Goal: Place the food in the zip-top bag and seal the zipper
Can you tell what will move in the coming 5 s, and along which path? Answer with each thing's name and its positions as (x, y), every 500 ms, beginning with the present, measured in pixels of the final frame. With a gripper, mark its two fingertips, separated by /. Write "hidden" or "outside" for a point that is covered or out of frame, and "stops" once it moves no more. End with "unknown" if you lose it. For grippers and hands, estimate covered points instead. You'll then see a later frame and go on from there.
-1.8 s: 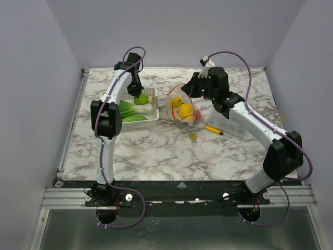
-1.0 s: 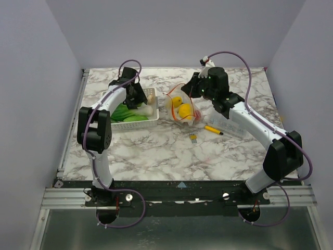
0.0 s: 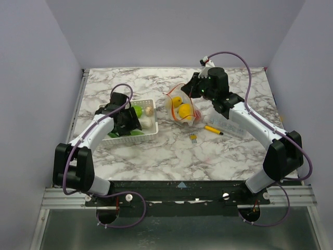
round green lime: (136, 111) (135, 111) (137, 112) (134, 109) (157, 106) (178, 102) (180, 106) (177, 111) (177, 111) (177, 111) (178, 106)
robot's left gripper: (132, 133)/(142, 129) (129, 107)/(141, 102) (131, 111)/(142, 108) (130, 110)/(139, 108) (147, 99)/(155, 98) (175, 102)/(182, 103) (177, 102)/(187, 100) (167, 101)/(181, 101) (165, 105)/(172, 104) (172, 99)/(175, 98) (173, 96)/(173, 96)

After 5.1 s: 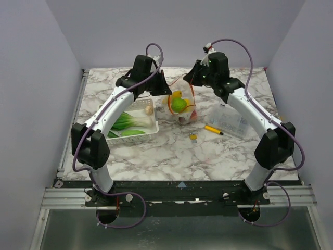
round green lime: (178, 105) (177, 111) (191, 106) (190, 108) (188, 111) stops
light green cucumber: (132, 133) (132, 133) (132, 133) (132, 133) (132, 133) (132, 133) (133, 133) (134, 131) (134, 125) (149, 115) (178, 97)
clear zip-top bag with orange zipper, holding produce: (180, 102) (178, 103) (193, 98) (192, 100) (190, 103) stops
robot's left gripper: (172, 93)/(172, 93) (169, 98)/(170, 97) (142, 112)/(150, 111) (130, 123)/(139, 126) (124, 128)/(136, 120) (128, 129)/(131, 117) (129, 133)/(131, 124) (130, 135)/(131, 129) (128, 130)/(129, 125) (140, 116)/(143, 110) (173, 95)/(177, 93)
robot's right gripper: (185, 78)/(185, 78) (187, 81)/(187, 81) (191, 81)/(191, 81) stops

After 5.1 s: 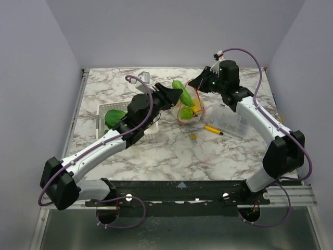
light green cucumber: (183, 93) (186, 92) (191, 102) (186, 106) (184, 107) (184, 108) (186, 110) (183, 112) (190, 106) (187, 110) (189, 113)
clear zip-top bag with orange zipper, holding produce: (188, 104) (187, 103) (191, 102) (188, 101) (186, 101) (185, 101) (185, 102) (183, 103) (183, 102) (181, 104) (184, 106)
robot's left gripper: (176, 91)/(180, 90) (180, 90)/(185, 89) (186, 103)/(191, 103) (178, 105)/(193, 99) (165, 109)/(173, 108) (178, 113)/(179, 113) (168, 115)/(174, 114) (172, 116)/(177, 115) (183, 105)/(183, 105) (179, 105)/(179, 105) (178, 107)/(178, 107)
robot's right gripper: (189, 83)/(189, 83) (188, 81)/(188, 81) (187, 78)/(187, 78) (186, 80)/(186, 80) (185, 78)/(185, 78) (185, 81)/(185, 81) (185, 82)/(185, 82) (185, 82)/(185, 82) (185, 76)/(185, 76) (180, 78)/(180, 78) (180, 85)/(183, 84)

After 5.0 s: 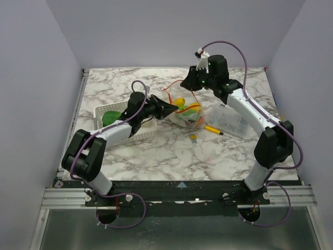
round green lime: (182, 113) (182, 113) (182, 113) (178, 114) (176, 114) (176, 114) (176, 114) (176, 111) (174, 113) (171, 115) (171, 115)
light green cucumber: (189, 113) (189, 113) (189, 114) (185, 115) (184, 115) (184, 115) (184, 115) (182, 114) (181, 116) stops
clear zip-top bag with orange zipper, holding produce: (184, 106) (185, 106) (185, 106) (182, 107) (179, 107) (178, 107) (179, 106) (177, 106) stops
robot's left gripper: (178, 107)/(178, 107) (178, 106)/(178, 106) (178, 105)/(178, 105) (162, 102)/(164, 100) (149, 90)/(152, 94) (155, 94)/(156, 99) (159, 95)/(159, 95) (156, 98)/(156, 98) stops
robot's right gripper: (180, 84)/(182, 84) (197, 98)/(205, 93) (195, 108)/(198, 103) (193, 102)/(193, 102) (192, 102)/(192, 102) (192, 102)/(192, 102) (192, 102)/(192, 102) (194, 86)/(203, 79) (156, 95)/(160, 83) (150, 99)/(150, 93) (150, 98)/(151, 96)

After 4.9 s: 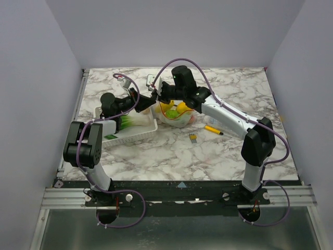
round green lime: (171, 115) (171, 115) (172, 114) (172, 114) (172, 114) (171, 115) (169, 110) (167, 107) (164, 107) (164, 108) (166, 103)
light green cucumber: (180, 117) (180, 117) (180, 117) (180, 117) (179, 117) (179, 117) (177, 110) (175, 108) (172, 108) (172, 109) (175, 105)
clear zip-top bag with orange zipper, holding produce: (176, 108) (176, 108) (176, 108) (176, 108) (176, 108) (174, 109) (170, 108) (167, 107) (164, 107) (164, 107) (164, 103)
beige garlic bulb: (146, 109) (146, 109) (146, 109) (146, 109) (146, 109) (146, 109) (143, 109) (140, 109) (137, 108) stops
robot's left gripper: (156, 100)/(156, 100) (156, 100)/(156, 100) (156, 99)/(157, 100) (157, 100)/(157, 100) (157, 100)/(157, 100) (152, 100)/(152, 100) (147, 97)/(147, 97) (144, 95)/(144, 95) (142, 94)/(142, 94) stops
robot's right gripper: (150, 98)/(151, 95) (150, 97)/(150, 97) (149, 96)/(149, 96) (149, 96)/(149, 96) (149, 97)/(149, 95) (156, 97)/(156, 97) (176, 94)/(176, 94) (194, 97)/(194, 97) (175, 101)/(183, 84) (160, 103)/(165, 89) (164, 92)/(164, 92)

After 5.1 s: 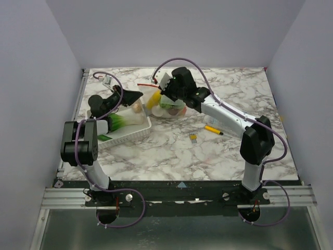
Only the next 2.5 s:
round green lime: (166, 102) (177, 88) (192, 80) (197, 81) stops
light green cucumber: (175, 104) (185, 94) (198, 90) (203, 87) stops
clear zip-top bag with orange zipper, holding produce: (164, 102) (175, 89) (189, 85) (193, 86) stops
robot's left gripper: (140, 92)/(142, 92) (133, 85)/(137, 85) (139, 98)/(144, 101) (137, 104)/(146, 110) (119, 97)/(138, 104) (100, 102)/(121, 106)
robot's right gripper: (166, 90)/(166, 90) (183, 74)/(183, 74) (202, 74)/(202, 74) (203, 72)/(211, 72) (218, 60)/(236, 63) (244, 84)/(264, 90)

